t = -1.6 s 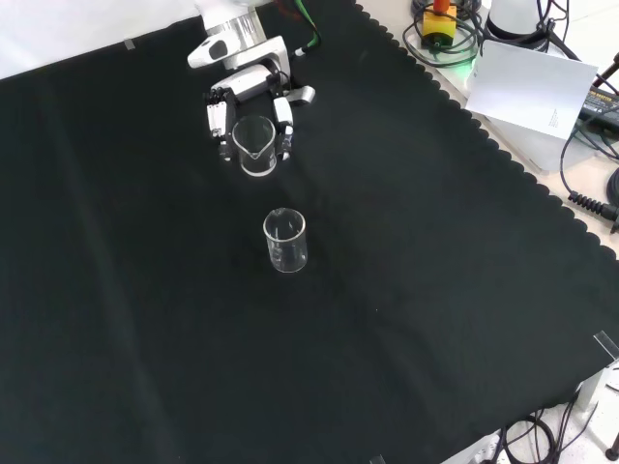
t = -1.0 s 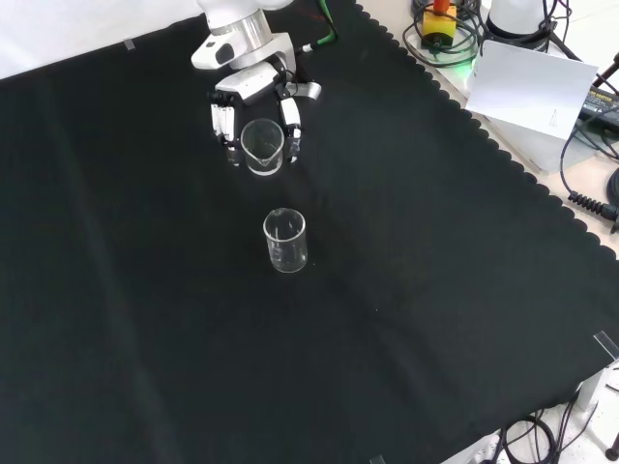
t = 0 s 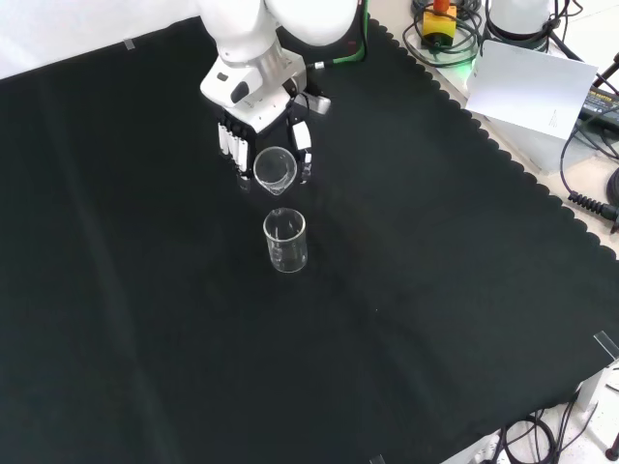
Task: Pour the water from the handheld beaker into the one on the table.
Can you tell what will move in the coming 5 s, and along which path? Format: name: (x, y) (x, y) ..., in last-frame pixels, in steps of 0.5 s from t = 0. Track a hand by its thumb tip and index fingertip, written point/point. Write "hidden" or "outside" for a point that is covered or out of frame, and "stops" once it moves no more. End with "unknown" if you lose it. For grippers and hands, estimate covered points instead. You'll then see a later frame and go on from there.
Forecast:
clear glass beaker: (275, 169) (276, 172) (280, 174) (283, 176) (284, 177) stops
five-fingered robot hand: (305, 180)/(246, 187) (306, 181)/(248, 190) (309, 181)/(251, 194) (313, 179)/(254, 196) (315, 179)/(254, 198) stops

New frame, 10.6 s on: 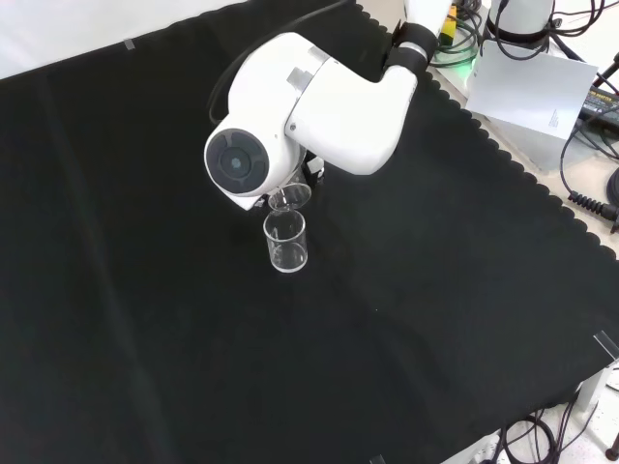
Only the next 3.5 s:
clear glass beaker: (289, 184) (289, 183) (286, 180) (284, 180) (282, 180) (279, 179) (272, 177) (262, 171)
five-fingered robot hand: (319, 180)/(259, 204) (319, 180)/(259, 204) (316, 179)/(255, 202) (316, 180)/(254, 203) (314, 181)/(253, 203) (312, 182)/(250, 203) (305, 180)/(244, 200) (295, 176)/(235, 192)

